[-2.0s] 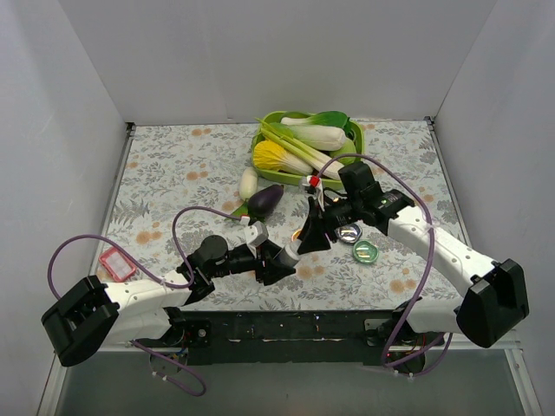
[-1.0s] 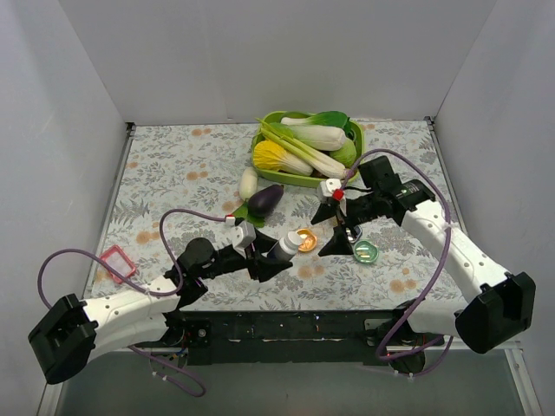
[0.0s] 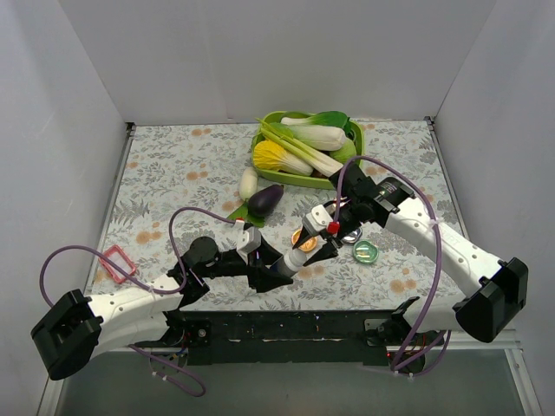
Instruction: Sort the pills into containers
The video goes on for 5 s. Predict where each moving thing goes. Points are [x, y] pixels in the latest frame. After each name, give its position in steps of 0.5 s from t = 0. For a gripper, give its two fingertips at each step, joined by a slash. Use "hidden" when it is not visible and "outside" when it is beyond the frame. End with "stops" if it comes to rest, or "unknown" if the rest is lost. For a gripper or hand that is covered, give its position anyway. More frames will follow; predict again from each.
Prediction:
white-capped pill bottle: [288, 264] [282, 257] [280, 243] [281, 263] [284, 268] [283, 262] [278, 251] [277, 263] [277, 272] [281, 276] [284, 277]
robot's left gripper: [292, 264]/[293, 280] [286, 253]/[291, 268] [282, 242]/[290, 256] [286, 262]/[289, 278] [289, 269]/[291, 284] [285, 259]/[290, 273] [278, 243]/[287, 256] [278, 261]/[283, 276] [283, 275]/[285, 290] [286, 279]/[287, 294] [287, 281]/[288, 295]
robot's right gripper: [302, 265]/[292, 250] [293, 256]/[290, 244] [299, 256]/[297, 232] [311, 269]/[295, 238] [299, 271]/[288, 254] [292, 260]/[287, 247] [290, 252]/[290, 232] [312, 252]/[302, 218] [315, 268]/[297, 236] [314, 276]/[294, 245] [313, 277]/[292, 247]

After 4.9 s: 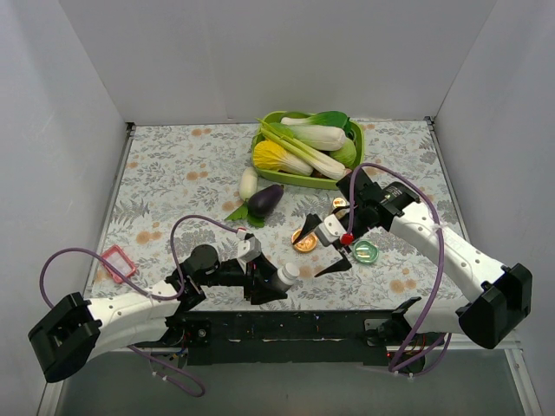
white-capped pill bottle: [284, 277] [286, 276] [287, 274] [281, 266] [276, 257] [277, 268] [283, 276] [286, 276] [282, 272] [276, 257] [279, 264]
robot's left gripper: [287, 280]/[288, 295] [289, 280]/[289, 294] [291, 276]/[292, 290] [285, 266]/[289, 279] [278, 246]/[286, 258] [282, 268]/[285, 283] [287, 278]/[288, 293] [289, 279]/[290, 294] [286, 274]/[289, 288] [278, 256]/[287, 267] [281, 275]/[284, 289]
robot's right gripper: [313, 276]/[293, 245] [310, 280]/[290, 251] [301, 276]/[289, 261] [291, 266]/[286, 254] [291, 252]/[292, 233] [311, 264]/[295, 232] [309, 276]/[288, 248] [300, 278]/[283, 258] [291, 272]/[284, 260] [280, 261]/[283, 241] [311, 283]/[291, 253]

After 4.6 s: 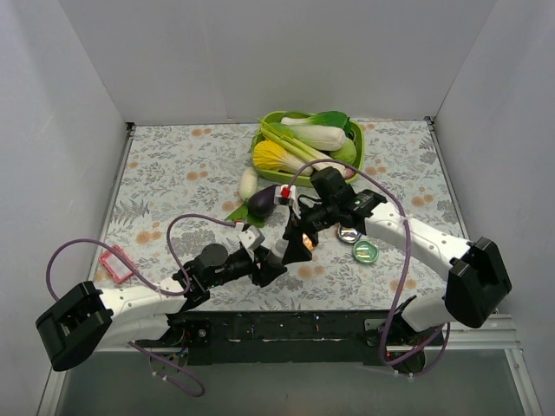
white-capped pill bottle: [276, 255] [280, 265] [284, 275] [285, 278] [279, 267] [278, 266] [281, 275] [284, 276] [287, 276] [286, 275] [283, 271]
robot's left gripper: [278, 257]/[287, 268] [282, 276]/[285, 290] [287, 280]/[289, 295] [289, 280]/[290, 295] [282, 268]/[288, 281] [279, 266]/[285, 279] [284, 278]/[287, 292] [287, 281]/[290, 295] [290, 279]/[292, 293] [290, 279]/[293, 293] [285, 272]/[290, 285]
robot's right gripper: [282, 261]/[283, 239] [312, 285]/[291, 255] [306, 283]/[284, 255] [295, 280]/[285, 268] [289, 268]/[286, 258] [296, 258]/[289, 230] [309, 271]/[290, 242] [306, 272]/[286, 244] [301, 279]/[280, 254] [292, 276]/[285, 267] [285, 271]/[280, 260]

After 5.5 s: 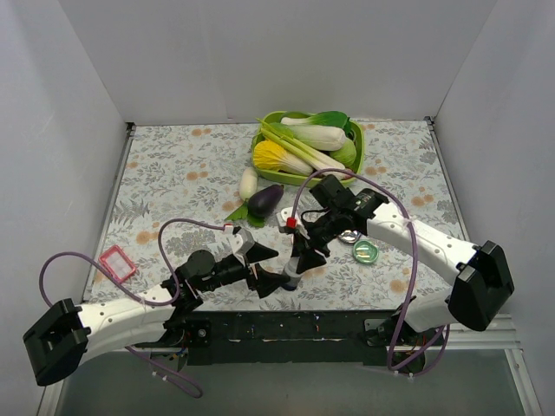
white-capped pill bottle: [292, 273] [340, 245] [359, 234] [372, 228] [385, 222] stops
robot's left gripper: [278, 254]/[290, 277] [263, 247]/[284, 264] [258, 246]/[282, 254] [260, 253]/[283, 256] [262, 252]/[283, 253] [271, 258]/[285, 256] [283, 251]/[290, 250] [289, 247]/[295, 247] [289, 247]/[295, 247] [289, 247]/[295, 247] [281, 249]/[288, 249]
robot's right gripper: [296, 270]/[292, 259] [342, 245]/[344, 233] [389, 217]/[396, 209] [384, 217]/[395, 204] [354, 208]/[354, 207] [327, 210]/[327, 210] [322, 212]/[322, 212] [317, 221]/[317, 221] [313, 225]/[313, 225] [310, 237]/[310, 237] [308, 238]/[308, 238]

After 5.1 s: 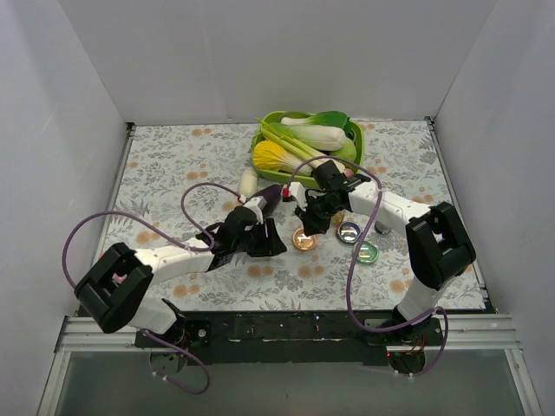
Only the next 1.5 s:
robot's left gripper: [273, 249]/[285, 248] [245, 232]/[270, 230] [239, 235]/[265, 233] [231, 209]/[257, 210]
robot's right gripper: [305, 235]/[305, 235] [301, 237]/[301, 237] [300, 235]/[300, 235] [335, 177]/[353, 148]

